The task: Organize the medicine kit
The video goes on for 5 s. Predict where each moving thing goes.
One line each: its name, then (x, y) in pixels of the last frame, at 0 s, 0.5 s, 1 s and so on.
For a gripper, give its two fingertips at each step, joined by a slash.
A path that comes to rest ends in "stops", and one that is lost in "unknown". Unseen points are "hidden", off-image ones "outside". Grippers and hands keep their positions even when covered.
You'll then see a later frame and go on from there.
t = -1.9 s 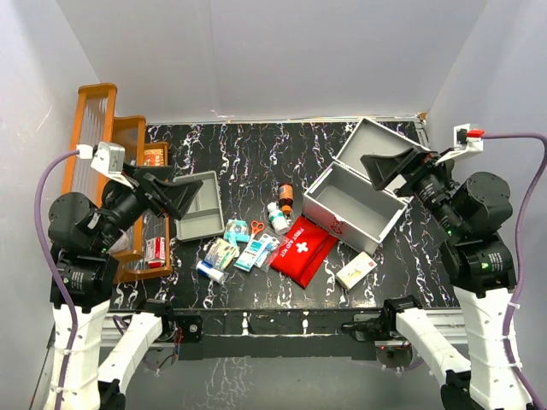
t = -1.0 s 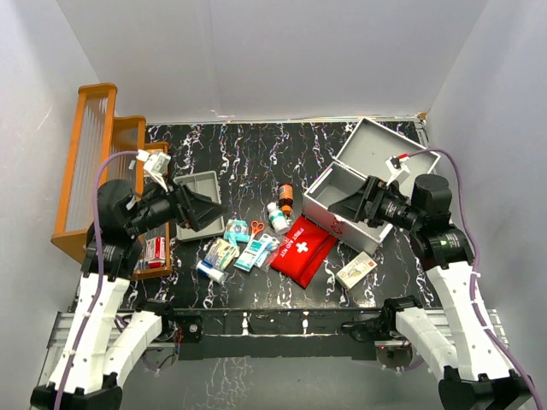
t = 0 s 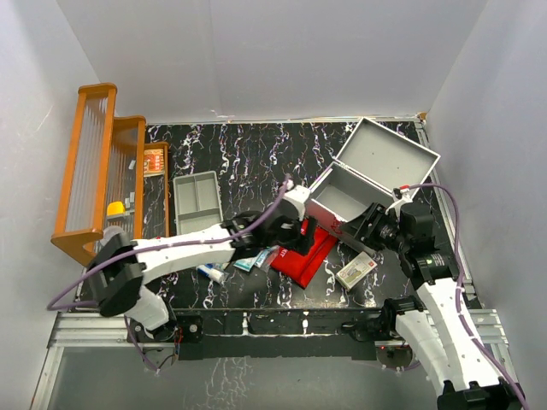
red first aid pouch: (303, 250) (303, 250) (303, 250) (303, 250) (307, 252) (313, 261) (314, 252) (306, 228) (287, 212) (269, 209) (263, 207)
robot's left gripper: (292, 231)/(312, 241) (292, 241)/(308, 251) (296, 247)/(310, 257) (295, 250)/(306, 258) (304, 252)/(304, 253) (316, 259)/(316, 259) (308, 256)/(308, 257) (301, 213)/(301, 214) (282, 201)/(282, 202) (263, 197)/(263, 198) (261, 200)/(261, 201)
robot's right gripper: (341, 226)/(351, 232) (349, 226)/(358, 234) (350, 228)/(359, 237) (351, 228)/(360, 236) (353, 228)/(362, 236) (344, 227)/(355, 233) (331, 216)/(347, 219) (320, 190)/(334, 201) (309, 190)/(326, 195) (290, 192)/(310, 194) (288, 190)/(307, 188)

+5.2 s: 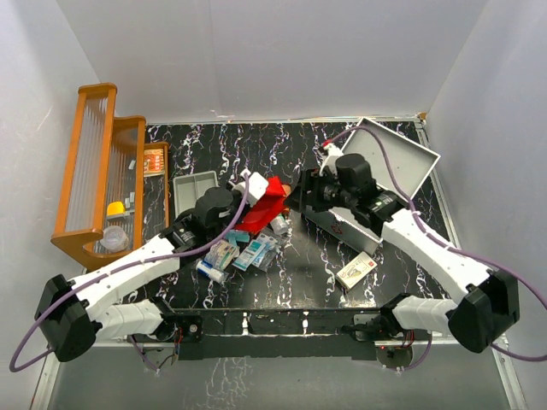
red first aid pouch: (260, 206) (237, 197) (236, 199) (238, 201) (242, 203) (252, 199) (257, 199) (260, 203) (262, 205) (264, 207) (267, 210)
clear bag of blue wipes: (267, 250) (267, 250) (267, 250) (267, 250) (273, 243) (279, 223) (275, 209) (267, 207) (265, 212) stops
robot's left gripper: (245, 192)/(246, 193) (218, 190)/(219, 190) (217, 192)/(218, 192) (221, 193)/(222, 194) (227, 195)/(227, 195) (239, 193)/(239, 193) (245, 191)/(246, 191) (250, 197)/(251, 197) (250, 193)/(251, 193) (254, 194)/(255, 194) (260, 197)/(260, 197)
robot's right gripper: (283, 202)/(301, 200) (268, 245)/(286, 246) (269, 245)/(283, 249) (270, 245)/(280, 248) (278, 240)/(280, 241) (290, 222)/(292, 222) (284, 196)/(286, 198) (276, 205)/(278, 206) (275, 211)/(276, 213) (274, 207)/(276, 209) (268, 204)/(269, 207)

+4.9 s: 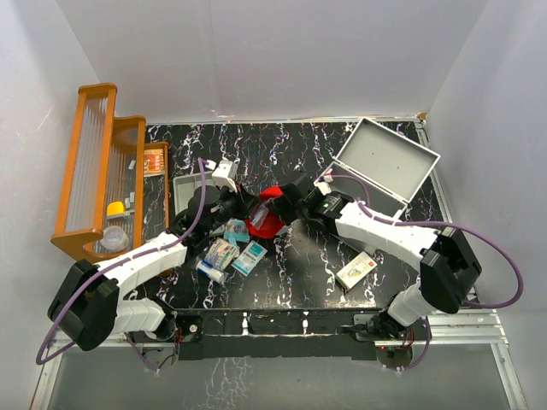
red first aid pouch: (267, 211) (266, 205) (266, 206) (265, 203) (265, 200) (268, 198) (269, 203) (275, 225) (279, 236) (276, 224) (263, 204)
clear bag of blue wipes: (263, 214) (266, 216) (266, 213) (267, 209) (267, 205) (268, 203) (268, 208) (271, 224) (275, 236) (270, 226) (260, 203)
robot's left gripper: (260, 198)/(260, 198) (256, 193)/(257, 193) (256, 193)/(257, 193) (256, 191)/(256, 191) (256, 189)/(257, 189) (258, 188)/(258, 188) (259, 192)/(260, 192) (271, 206)/(271, 207) (276, 220)/(276, 220) (266, 204)/(276, 210) (217, 192)/(242, 183)
robot's right gripper: (268, 204)/(269, 206) (269, 204)/(280, 215) (269, 215)/(276, 221) (267, 215)/(276, 222) (266, 213)/(267, 214) (265, 206)/(266, 208) (270, 201)/(283, 209) (281, 211)/(296, 202) (283, 217)/(291, 209) (284, 214)/(286, 213) (275, 196)/(277, 197)

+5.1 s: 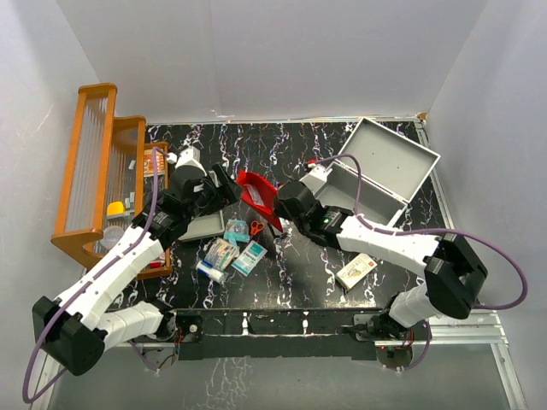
red first aid pouch: (260, 198) (257, 201) (255, 204) (249, 204) (222, 184) (205, 175) (206, 176) (208, 178) (215, 183) (233, 198) (244, 210)
clear bag of blue wipes: (257, 196) (255, 199) hidden hidden (224, 184) (206, 175) (207, 176) (209, 178) (216, 184) (235, 200) (247, 211)
clear pack of beige bandages: (221, 254) (221, 254) (221, 254) (221, 254) (221, 254) (221, 254) (221, 254) (220, 252) (239, 244) (268, 246) (272, 257)
robot's left gripper: (220, 198)/(241, 188) (234, 202)/(243, 196) (245, 197)/(245, 197) (245, 199)/(246, 199) (208, 176)/(208, 176) (195, 170)/(196, 170) (196, 171)/(197, 171) (198, 172)/(199, 172) (206, 176)/(207, 176) (233, 190)/(233, 190) (239, 196)/(240, 196)
robot's right gripper: (274, 199)/(277, 200) (272, 202)/(274, 203) (258, 205)/(271, 209) (257, 206)/(270, 207) (246, 244)/(259, 246) (232, 258)/(244, 262) (227, 253)/(237, 258) (230, 250)/(233, 251) (247, 234)/(249, 234) (286, 243)/(288, 243) (281, 247)/(298, 249)

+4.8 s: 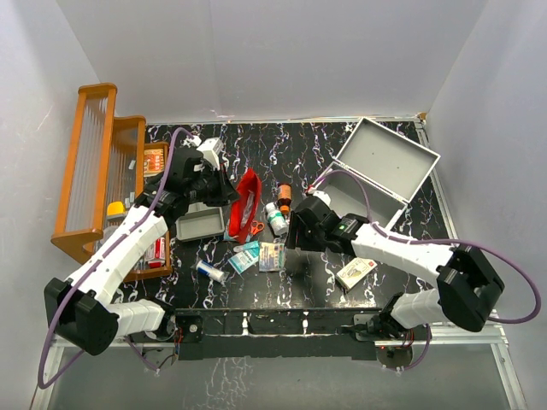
red first aid pouch: (244, 206) (244, 217) (247, 224) (251, 224) (255, 226) (256, 226) (256, 229) (256, 231) (257, 231) (258, 227) (260, 226)
clear bag of blue wipes: (247, 208) (247, 219) (250, 225) (253, 225) hidden hidden hidden hidden hidden hidden hidden
clear pack of beige bandages: (272, 257) (272, 257) (276, 254) (282, 234) (259, 217) (248, 214) (251, 215) (255, 223) (257, 226) (260, 225) (261, 224)
robot's left gripper: (239, 196)/(239, 195) (239, 207)/(239, 207) (240, 213)/(241, 213) (244, 214)/(245, 214) (248, 216)/(248, 216) (249, 217)/(249, 217) (249, 218)/(250, 218) (250, 220)/(250, 219) (249, 221)/(250, 221) (253, 217)/(254, 217) (255, 215)/(256, 215)
robot's right gripper: (287, 244)/(304, 245) (277, 255)/(291, 257) (284, 256)/(287, 256) (296, 237)/(298, 237) (267, 217)/(269, 218) (255, 219)/(257, 220) (258, 217)/(264, 220) (258, 218)/(261, 219) (261, 220)/(267, 221) (258, 218)/(266, 219) (263, 219)/(266, 219)

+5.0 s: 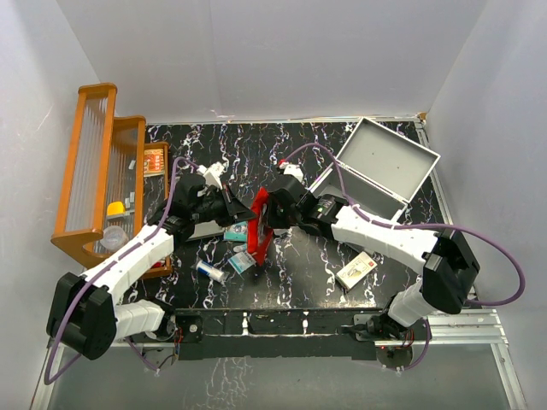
red first aid pouch: (260, 226) (255, 213) (223, 186) (196, 163) (187, 164) (188, 167) (203, 187) (238, 208) (256, 223) (256, 230) (256, 236)
clear bag of blue wipes: hidden (255, 210) (222, 184) (194, 162) (186, 162) (186, 166) (201, 186) (239, 208) (256, 220) hidden hidden
clear pack of beige bandages: (262, 224) (258, 211) (225, 183) (196, 161) (188, 161) (189, 165) (203, 185) (240, 207) (258, 222) (258, 229) (257, 235)
small teal packet: (237, 231) (237, 231) (237, 231) (237, 231) (237, 230) (240, 226) (253, 221) (276, 222) (280, 221) (268, 224) (257, 226)
robot's left gripper: (255, 215)/(256, 215) (250, 204)/(251, 204) (213, 177)/(214, 177) (181, 156)/(182, 155) (175, 158)/(176, 158) (173, 159)/(174, 158) (190, 180)/(191, 179) (229, 204)/(230, 203) (251, 212)/(251, 212) (253, 222)/(253, 222) (248, 224)/(249, 223)
robot's right gripper: (263, 219)/(267, 219) (261, 214)/(269, 215) (266, 214)/(281, 214) (244, 227)/(258, 226) (239, 230)/(247, 229) (243, 223)/(246, 223) (258, 218)/(261, 218) (286, 221)/(289, 222) (288, 219)/(291, 220) (266, 217)/(269, 218) (260, 225)/(263, 226)

